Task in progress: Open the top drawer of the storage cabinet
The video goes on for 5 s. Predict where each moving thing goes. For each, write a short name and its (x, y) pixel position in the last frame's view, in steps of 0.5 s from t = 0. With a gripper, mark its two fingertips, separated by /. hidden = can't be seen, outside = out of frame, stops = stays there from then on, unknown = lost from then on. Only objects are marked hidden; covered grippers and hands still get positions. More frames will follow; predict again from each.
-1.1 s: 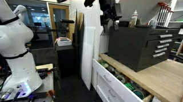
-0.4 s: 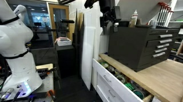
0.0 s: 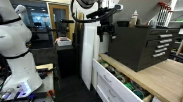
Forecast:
black robot gripper: (102, 42)/(112, 42) (99, 47)/(110, 48) (98, 51)/(109, 53) (97, 56)/(108, 58) (96, 63)/(105, 64) (96, 67)/(105, 67) (99, 69)/(107, 68) (100, 70)/(108, 69) (100, 73)/(107, 71) (101, 70)/(107, 68) (101, 69)/(108, 68)

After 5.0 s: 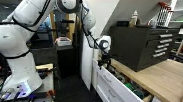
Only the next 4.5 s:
white drawer with tape rolls: (118, 82) (118, 82) (118, 82) (117, 83) (117, 83) (115, 83) (113, 84) (111, 84) stops
black robot gripper: (101, 69)/(108, 68) (102, 72)/(109, 70) (102, 74)/(109, 72) (103, 74)/(108, 72) (104, 74)/(106, 73) (101, 75)/(103, 74) (96, 77)/(98, 76) (91, 79)/(94, 78) (91, 76)/(99, 74) (92, 70)/(101, 68)

